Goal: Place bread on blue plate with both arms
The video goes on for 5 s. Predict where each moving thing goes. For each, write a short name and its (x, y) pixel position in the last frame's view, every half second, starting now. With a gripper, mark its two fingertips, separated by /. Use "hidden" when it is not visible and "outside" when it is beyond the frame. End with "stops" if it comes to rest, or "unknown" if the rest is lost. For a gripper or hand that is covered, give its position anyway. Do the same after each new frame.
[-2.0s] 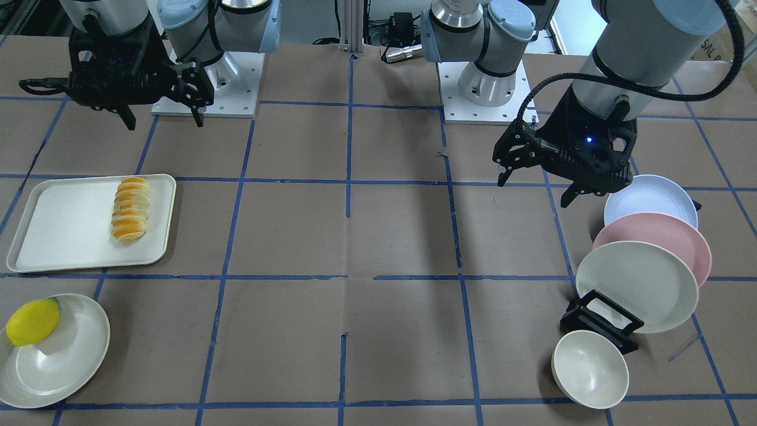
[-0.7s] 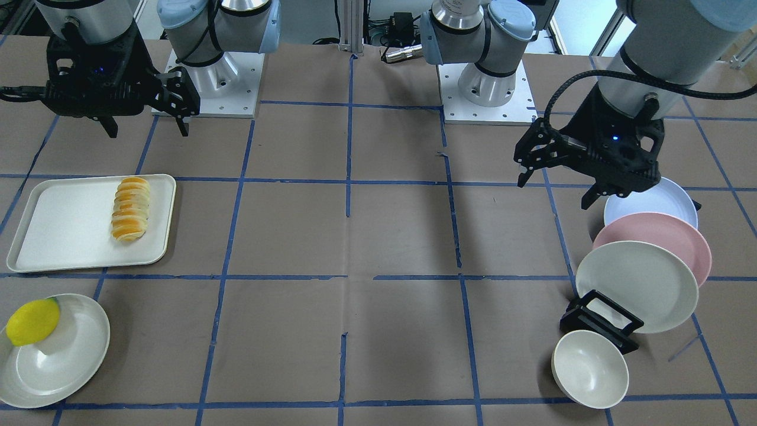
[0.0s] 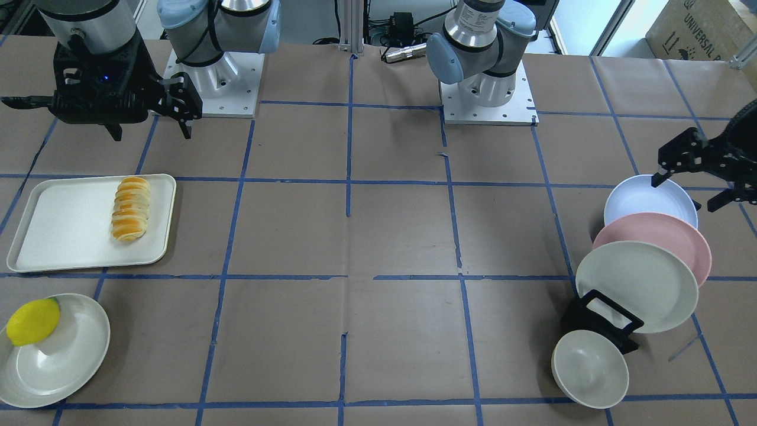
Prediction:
striped bread loaf: (130, 207) (130, 207) (130, 207) (130, 207) (130, 207) (130, 208) (130, 208) (133, 209) (129, 209) (123, 208) (101, 182)
blue plate: (651, 208) (651, 208) (651, 208) (651, 208) (651, 208) (659, 208) (667, 208) (656, 209) (649, 169) (643, 123) (552, 157)
robot's left gripper: (704, 207)/(653, 184) (739, 213)/(695, 192) (738, 219)/(701, 199) (718, 246)/(686, 228) (704, 262)/(674, 244) (693, 262)/(667, 245) (682, 260)/(671, 253) (689, 250)/(686, 248) (704, 203)/(702, 202) (694, 145)/(692, 144) (610, 180)/(608, 179)
robot's right gripper: (186, 138)/(122, 139) (135, 163)/(76, 170) (130, 183)/(82, 187) (143, 192)/(99, 194) (138, 207)/(97, 208) (150, 212)/(112, 215) (148, 210)/(110, 216) (156, 207)/(120, 213) (142, 206)/(122, 210) (130, 206)/(123, 207) (108, 184)/(102, 185)

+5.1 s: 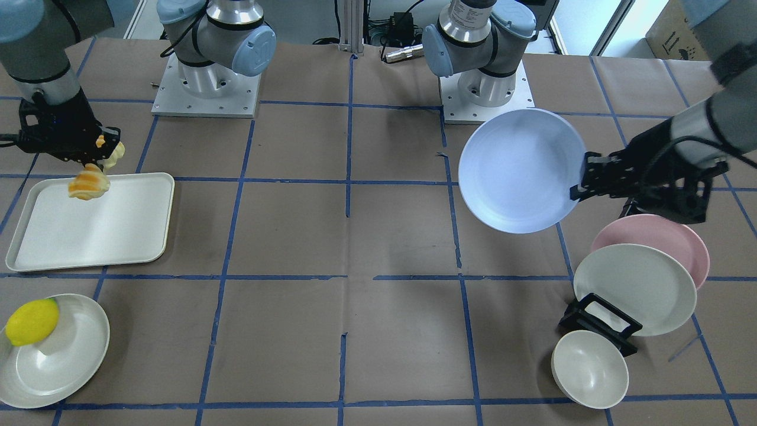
striped bread loaf: (95, 173) (103, 153) (112, 133) (155, 140) (197, 147) (240, 159) (292, 196) (327, 223) (352, 242) (355, 244) (358, 246)
blue plate: (522, 170) (446, 204) (370, 238) (364, 247) (357, 255) (351, 263) stops
robot's left gripper: (576, 194)/(574, 193) (473, 221)/(471, 221) (423, 247)/(420, 247) (393, 261)/(386, 260) (418, 273)/(386, 272) (470, 263)/(420, 263) (517, 241)/(460, 244) (525, 236)/(464, 239) (525, 236)/(465, 239) (524, 238)/(463, 239) (496, 223)/(436, 224)
robot's right gripper: (102, 173)/(96, 174) (105, 142)/(98, 142) (120, 131)/(114, 132) (159, 140)/(152, 141) (215, 148)/(208, 147) (248, 157)/(242, 156) (299, 192)/(293, 192) (319, 224)/(314, 224) (358, 240)/(354, 241) (363, 242)/(359, 244) (356, 242)/(351, 244)

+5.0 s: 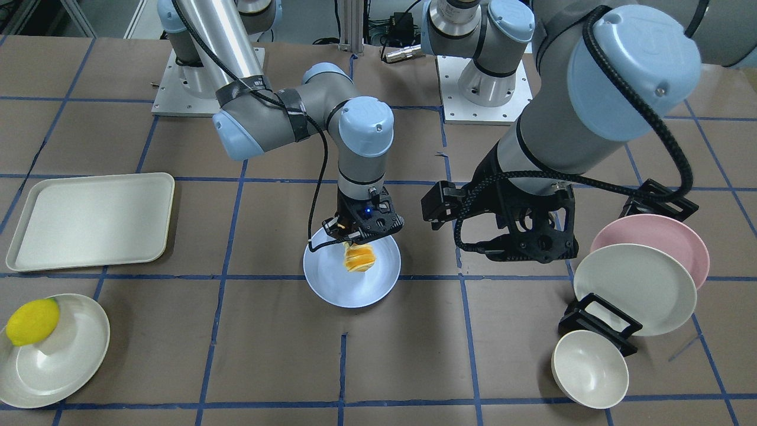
robot's left gripper: (496, 223)/(436, 224) (499, 221)/(440, 223) (502, 222)/(443, 224) (503, 222)/(443, 224) (502, 222)/(443, 224) (493, 229)/(435, 230) (431, 266)/(376, 268) (388, 275)/(339, 279) (389, 280)/(344, 283) (395, 272)/(351, 274) (406, 247)/(363, 252)
robot's right gripper: (356, 242)/(351, 244) (368, 239)/(344, 247) (374, 235)/(334, 248) (365, 230)/(320, 243) (308, 227)/(249, 235) (221, 238)/(154, 237) (186, 195)/(117, 190) (164, 179)/(98, 172) (161, 151)/(98, 142) (169, 142)/(108, 133) (170, 142)/(108, 134)

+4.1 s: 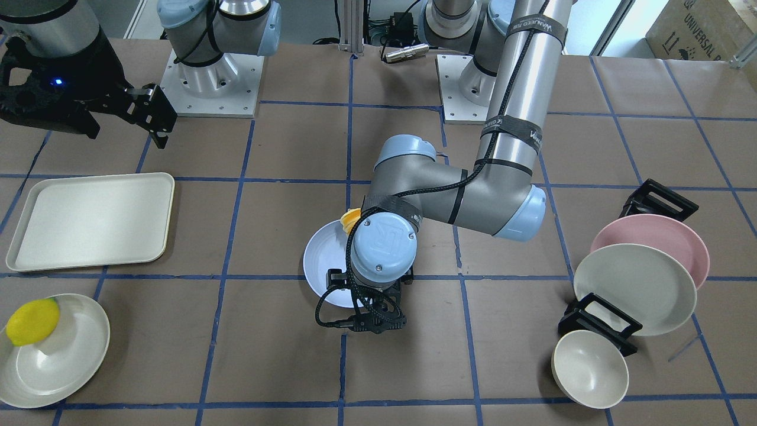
robot's left gripper: (390, 281)/(346, 284) (397, 264)/(354, 267) (407, 245)/(365, 250) (405, 247)/(364, 257) (401, 247)/(363, 263) (400, 247)/(363, 265) (393, 245)/(357, 263) (391, 247)/(359, 262) (438, 257)/(395, 270) (550, 216)/(498, 220) (580, 165)/(524, 169)
robot's right gripper: (163, 145)/(101, 136) (169, 141)/(108, 132) (170, 143)/(108, 137) (176, 144)/(112, 141) (182, 144)/(118, 141) (182, 143)/(118, 140) (188, 144)/(126, 142) (205, 147)/(144, 147) stops

